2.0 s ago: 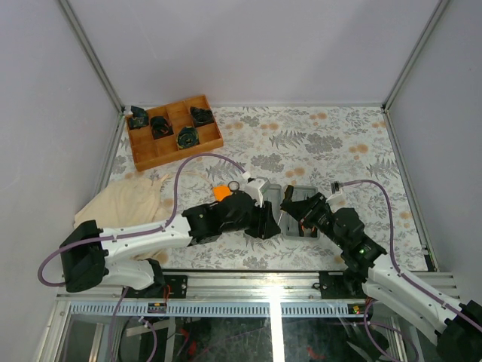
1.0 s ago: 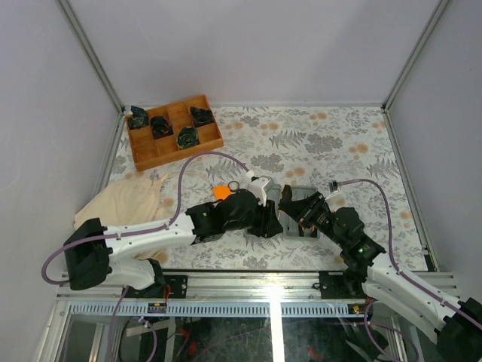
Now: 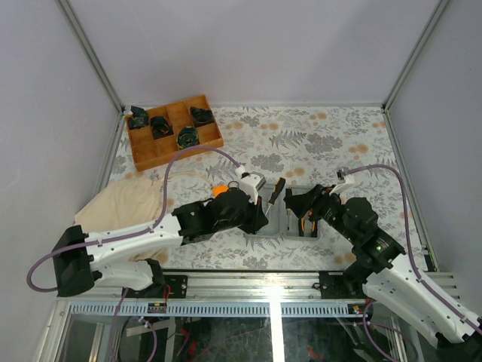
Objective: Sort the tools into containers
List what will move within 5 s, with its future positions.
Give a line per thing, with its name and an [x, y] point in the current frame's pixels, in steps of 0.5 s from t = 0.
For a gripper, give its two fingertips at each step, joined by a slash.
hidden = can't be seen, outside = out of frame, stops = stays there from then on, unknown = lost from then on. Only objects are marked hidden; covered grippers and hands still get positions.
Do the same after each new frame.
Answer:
black and yellow screwdriver: [274, 196] [265, 188] [258, 181] [262, 186] [273, 197] [277, 207] [278, 211] [277, 212] [269, 206] [259, 205] [250, 211]
robot's left gripper: [267, 220]/[268, 220] [261, 214]/[261, 214] [252, 206]/[253, 206] [256, 212]/[256, 213] [263, 227]/[263, 227] [264, 231]/[265, 231] [260, 228]/[262, 229] [251, 212]/[261, 223] [227, 189]/[243, 195] [235, 193]/[250, 196] [244, 193]/[252, 194]
robot's right gripper: [285, 197]/[296, 197] [280, 193]/[298, 182] [274, 197]/[288, 178] [274, 201]/[283, 175] [279, 206]/[278, 184] [278, 207]/[276, 195] [277, 211]/[275, 202] [277, 214]/[277, 206] [271, 218]/[275, 211] [259, 216]/[263, 213] [244, 221]/[246, 217]

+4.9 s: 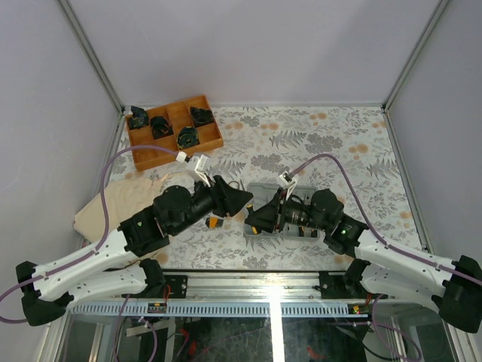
black and yellow screwdriver: [250, 210] [247, 215] [247, 217] [248, 216] [250, 215] [273, 205] [281, 206] [286, 201] [290, 198] [291, 203] [294, 210]
robot's left gripper: [243, 192]/[252, 194] [248, 194]/[249, 194] [248, 197]/[249, 197] [252, 196]/[252, 196] [246, 195]/[254, 196] [233, 196]/[247, 198] [223, 187]/[237, 186] [220, 180]/[233, 179] [215, 175]/[227, 174] [213, 173]/[225, 172] [211, 173]/[224, 172]
robot's right gripper: [245, 219]/[248, 216] [242, 224]/[243, 220] [247, 227]/[252, 216] [249, 232]/[254, 222] [251, 229]/[253, 226] [272, 221]/[277, 219] [281, 223]/[286, 222] [285, 215]/[291, 213] [288, 212]/[294, 211] [288, 217]/[294, 216] [293, 222]/[299, 223]

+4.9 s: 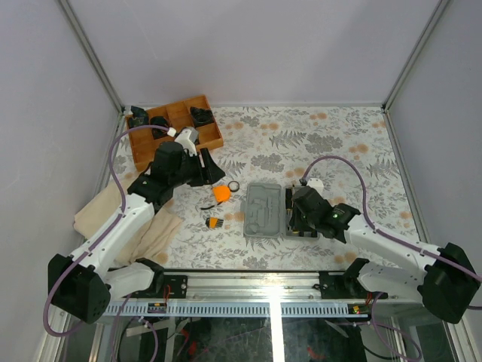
black and yellow screwdriver: [294, 210] [297, 214] [297, 214] [297, 214] [296, 213] [295, 213] [294, 213] [294, 213] [290, 218] [285, 224] [290, 223]
grey tool case: [282, 211] [282, 211] [282, 211] [282, 211] [282, 211] [282, 211] [282, 211] [282, 211] [276, 217] [271, 224] [276, 222]
orange-handled pliers: [307, 215] [307, 215] [307, 215] [307, 215] [307, 215] [307, 215] [307, 215] [307, 215] [302, 218] [296, 222] [302, 222]
small black screwdriver: [288, 207] [288, 207] [288, 207] [288, 207] [288, 207] [288, 207] [288, 207] [288, 207] [282, 212] [276, 218] [281, 216]
robot's left gripper: [211, 173]/[224, 172] [211, 173]/[224, 172] [211, 173]/[224, 172] [211, 173]/[223, 172] [211, 173]/[224, 172] [229, 201]/[240, 201] [239, 204]/[249, 204] [247, 205]/[249, 205] [240, 215]/[241, 215] [235, 225]/[235, 225] [236, 217]/[241, 215]
robot's right gripper: [292, 222]/[298, 222] [295, 221]/[301, 221] [295, 221]/[301, 221] [294, 220]/[303, 222] [292, 219]/[303, 220] [301, 215]/[312, 216] [303, 219]/[314, 220] [304, 220]/[314, 221] [304, 219]/[315, 220] [298, 220]/[308, 221] [291, 225]/[300, 225]

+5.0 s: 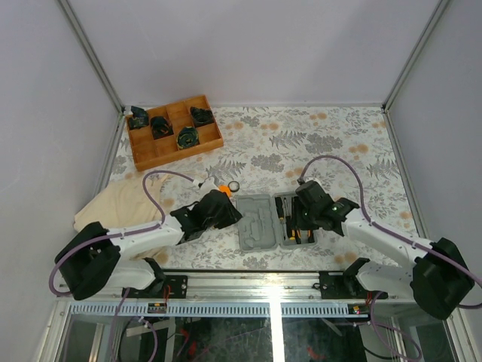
robot's right gripper: [291, 225]/[300, 224] [290, 223]/[296, 222] [289, 224]/[294, 224] [289, 228]/[293, 228] [290, 229]/[292, 228] [290, 230]/[293, 230] [290, 231]/[292, 231] [290, 232]/[292, 232] [287, 230]/[293, 229] [287, 220]/[294, 219] [290, 221]/[292, 220]

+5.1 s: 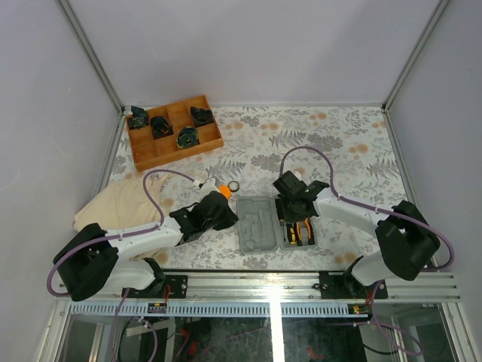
black and yellow screwdriver: [291, 225] [291, 225] [288, 225] [287, 224] [286, 223] [286, 223] [284, 223] [281, 223] stops
grey tool case: [276, 224] [276, 224] [274, 223] [273, 223] [272, 221] [271, 221] [269, 220] [267, 220] stops
orange-handled pliers: [303, 224] [303, 224] [300, 223] [298, 223] [298, 222] [298, 222] [296, 223] [294, 224] stops
small black screwdriver: [282, 218] [282, 218] [279, 216] [277, 216] [276, 215] [276, 215] stops
robot's left gripper: [237, 218]/[238, 218] [237, 218]/[238, 217] [236, 218]/[237, 218] [237, 218]/[238, 218] [239, 216]/[240, 216] [239, 216]/[240, 216] [238, 215]/[239, 215] [238, 215]/[239, 215] [228, 199]/[231, 198] [236, 194]/[247, 194] [268, 216]/[277, 218]
robot's right gripper: [290, 221]/[291, 220] [289, 222]/[289, 222] [288, 223]/[288, 223] [287, 223]/[287, 223] [286, 223]/[286, 223] [285, 223]/[285, 223] [286, 223]/[286, 223] [283, 222]/[286, 222] [287, 203]/[294, 203] [291, 203]/[298, 204] [298, 201]/[306, 203]

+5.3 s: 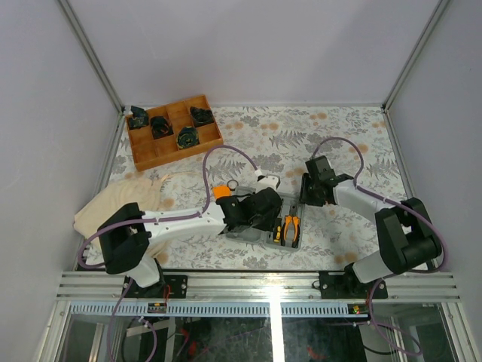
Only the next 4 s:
orange-handled pliers: [291, 225] [288, 232] stops
robot's left gripper: [268, 220]/[276, 222] [267, 222]/[275, 224] [266, 229]/[274, 231] [269, 234]/[275, 236] [270, 234]/[273, 235] [278, 226]/[283, 228] [274, 229]/[277, 231] stops
robot's right gripper: [301, 202]/[308, 203] [303, 211]/[304, 212] [303, 218]/[308, 222] [306, 204]/[313, 207] [294, 206]/[299, 208] [293, 205]/[298, 207] [293, 205]/[298, 207] [286, 206]/[288, 206] [286, 211]/[287, 211]

